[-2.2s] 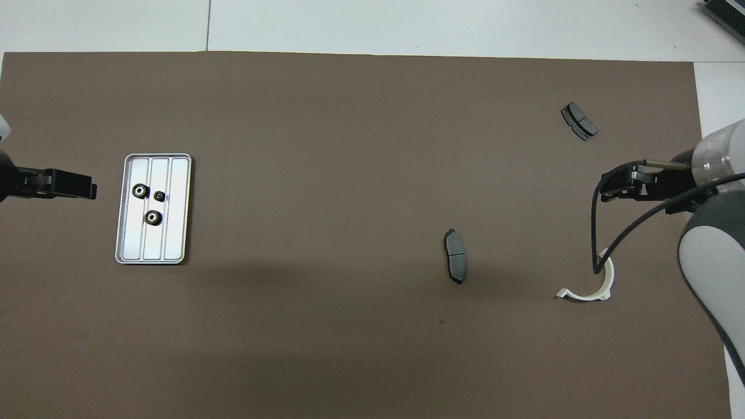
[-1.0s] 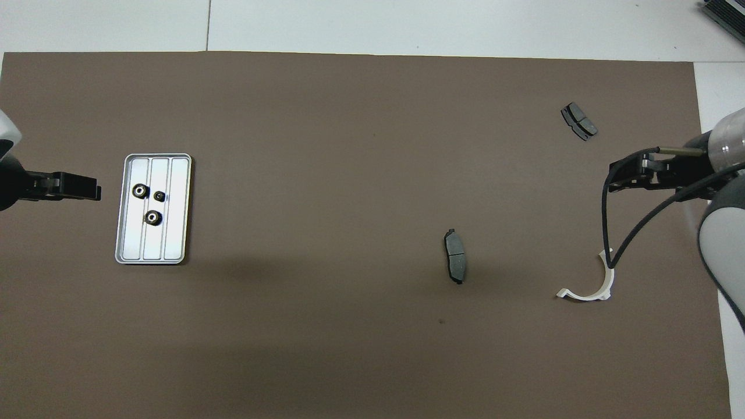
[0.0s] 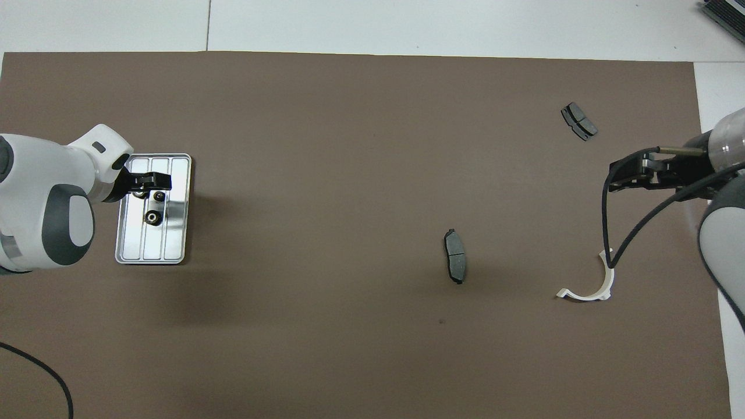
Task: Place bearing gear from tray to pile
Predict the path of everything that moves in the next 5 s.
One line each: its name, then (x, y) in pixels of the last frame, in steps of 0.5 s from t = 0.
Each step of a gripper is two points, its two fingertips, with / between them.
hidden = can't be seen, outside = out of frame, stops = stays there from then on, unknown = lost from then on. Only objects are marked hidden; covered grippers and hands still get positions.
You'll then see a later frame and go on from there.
small black bearing gear: (160, 196) (160, 196) (160, 196) (161, 192) (162, 187) (220, 178) (340, 216) (325, 231) stops
robot's left gripper: (166, 183)/(129, 186) (168, 183)/(141, 186) (169, 191)/(149, 193) (162, 193)/(152, 194) (166, 177)/(156, 178) (271, 193)/(261, 195) (330, 221)/(317, 223) (310, 188)/(270, 202) (187, 170)/(147, 181) (150, 198)/(114, 209) (160, 209)/(133, 216)
robot's right gripper: (673, 193)/(612, 185) (673, 193)/(612, 185) (673, 193)/(611, 185) (673, 193)/(611, 185) (673, 194)/(611, 186) (672, 193)/(610, 186) (666, 190)/(605, 183) (589, 187)/(533, 180) (472, 195)/(423, 189) (402, 208)/(357, 204) (356, 221)/(313, 218)

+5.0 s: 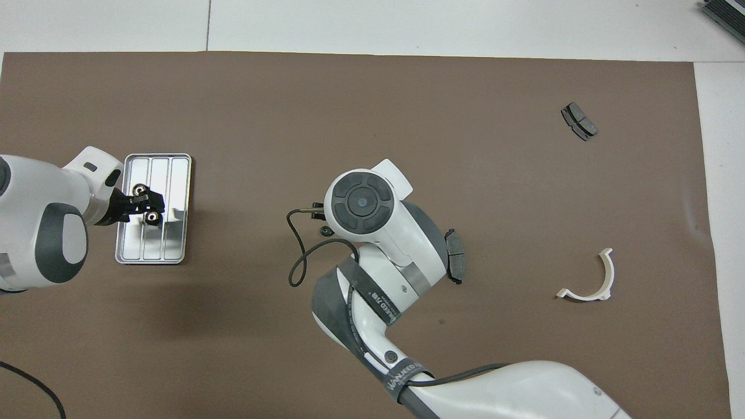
small black bearing gear: (324, 232) hidden hidden hidden hidden hidden hidden hidden hidden hidden (583, 206)
black bearing gear with silver centre: (153, 218) (153, 218) (155, 210) (157, 186) (180, 182) (216, 184) (345, 220) (352, 234) stops
robot's left gripper: (161, 209)/(134, 217) (161, 215)/(145, 219) (153, 197)/(138, 201) (180, 183)/(165, 188) (215, 186)/(200, 190) (298, 204)/(283, 209) (351, 230)/(328, 235) (307, 190)/(268, 206) (178, 167)/(138, 181) (142, 176)/(105, 187) (152, 178)/(120, 188)
robot's right gripper: (353, 222)/(311, 220) (337, 227)/(301, 227) (336, 229)/(308, 229) (334, 229)/(316, 230) (346, 214)/(336, 214) (447, 185)/(436, 184) (536, 186)/(525, 185) (578, 198)/(568, 198) (593, 200)/(570, 200) (549, 182)/(511, 182) (450, 195)/(409, 191)

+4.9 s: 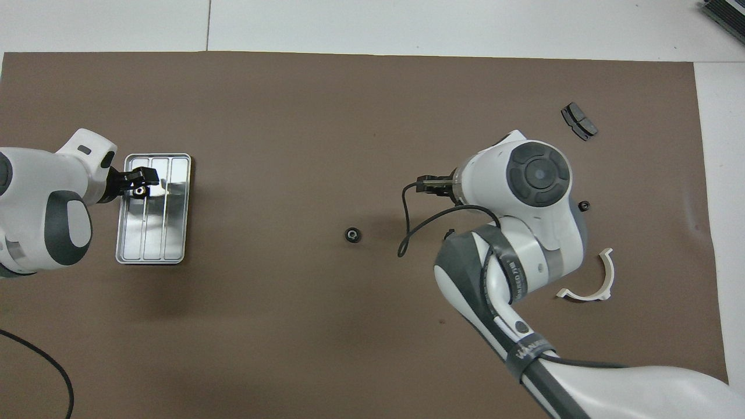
black bearing gear with silver centre: (352, 235) (352, 235) (352, 235) hidden hidden hidden hidden hidden hidden (506, 221) (506, 221)
black bearing gear with silver centre: (140, 191) (140, 191) (140, 191) (161, 173) (225, 172) (323, 194) (369, 217) (345, 230) (343, 230) (343, 230) hidden
robot's left gripper: (151, 178)/(120, 188) (151, 184)/(130, 190) (149, 184)/(135, 189) (164, 169)/(149, 173) (224, 174)/(209, 180) (312, 198)/(298, 204) (365, 219)/(333, 229) (284, 157)/(242, 176) (163, 152)/(110, 169) (132, 180)/(71, 195) (130, 183)/(70, 197)
robot's right gripper: (472, 190)/(431, 187) (390, 210)/(350, 205) (367, 226)/(333, 223) (363, 232)/(336, 230) (374, 220)/(360, 218) (458, 197)/(443, 195) (506, 214)/(491, 213) (524, 212)/(490, 211) (458, 210)/(416, 207) (392, 221)/(350, 216) (364, 232)/(326, 229)

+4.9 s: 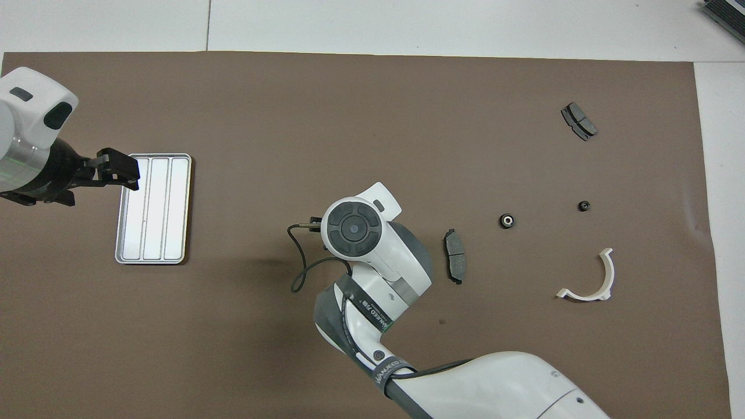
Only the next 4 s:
robot's right gripper: (366, 231)/(326, 227) (358, 231)/(333, 229) (355, 229)/(341, 228) (420, 182)/(405, 180) (522, 161)/(506, 160) (540, 162)/(524, 160) (570, 150)/(527, 147) (625, 163)/(573, 157) (684, 174)/(622, 164)

